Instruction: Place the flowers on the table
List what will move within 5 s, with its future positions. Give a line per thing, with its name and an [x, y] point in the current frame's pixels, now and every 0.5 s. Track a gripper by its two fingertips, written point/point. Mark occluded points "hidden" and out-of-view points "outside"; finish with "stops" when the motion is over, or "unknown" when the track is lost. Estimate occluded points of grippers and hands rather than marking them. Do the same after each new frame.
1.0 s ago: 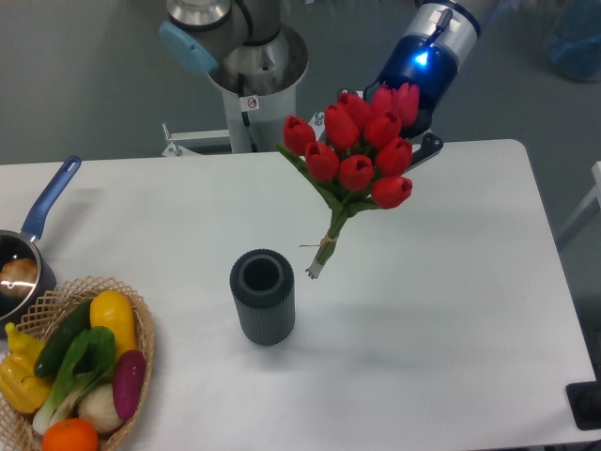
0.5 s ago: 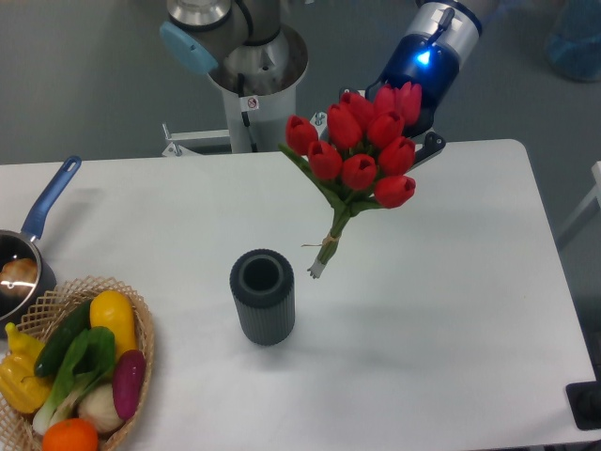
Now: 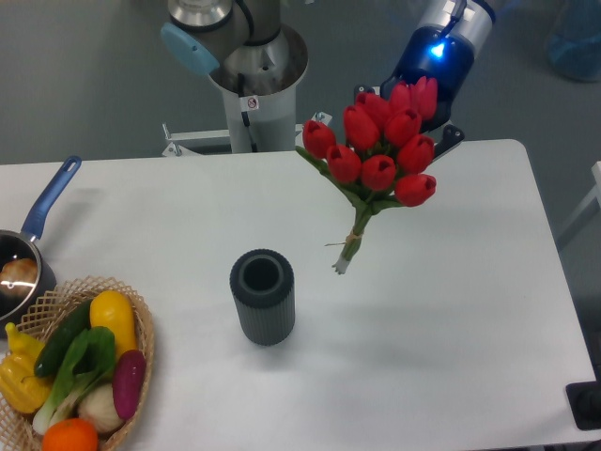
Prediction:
red tulip bouquet: [374, 163] [390, 167] [409, 170] [413, 183] [397, 204] [384, 224] [380, 234] [376, 245] [382, 248] [381, 258] [380, 264]
gripper: [384, 192]/[360, 181] [408, 194]/[384, 185] [434, 189]/[411, 182] [450, 187]/[431, 180] [427, 203]/[412, 193] [415, 217]/[402, 205] [408, 227]/[397, 214] [400, 240]/[389, 226] [405, 240]/[394, 226] [403, 252]/[393, 237] [403, 256]/[391, 241]

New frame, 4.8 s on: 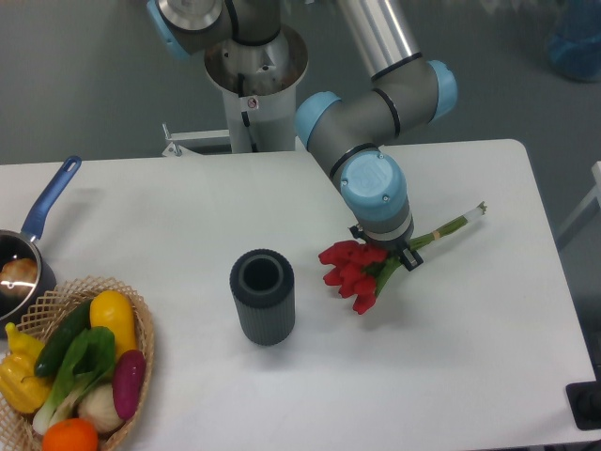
red tulip bouquet: [380, 262] [379, 267] [382, 272] [383, 277] stops
gripper: [403, 254]/[393, 240] [402, 259]/[391, 244] [403, 265]/[392, 250] [406, 268]/[394, 253] [424, 276]/[397, 243] [452, 287]/[413, 253] [455, 291]/[412, 258] [453, 293]/[410, 260] [452, 293]/[410, 260] [455, 293]/[412, 260] [458, 293]/[415, 260]

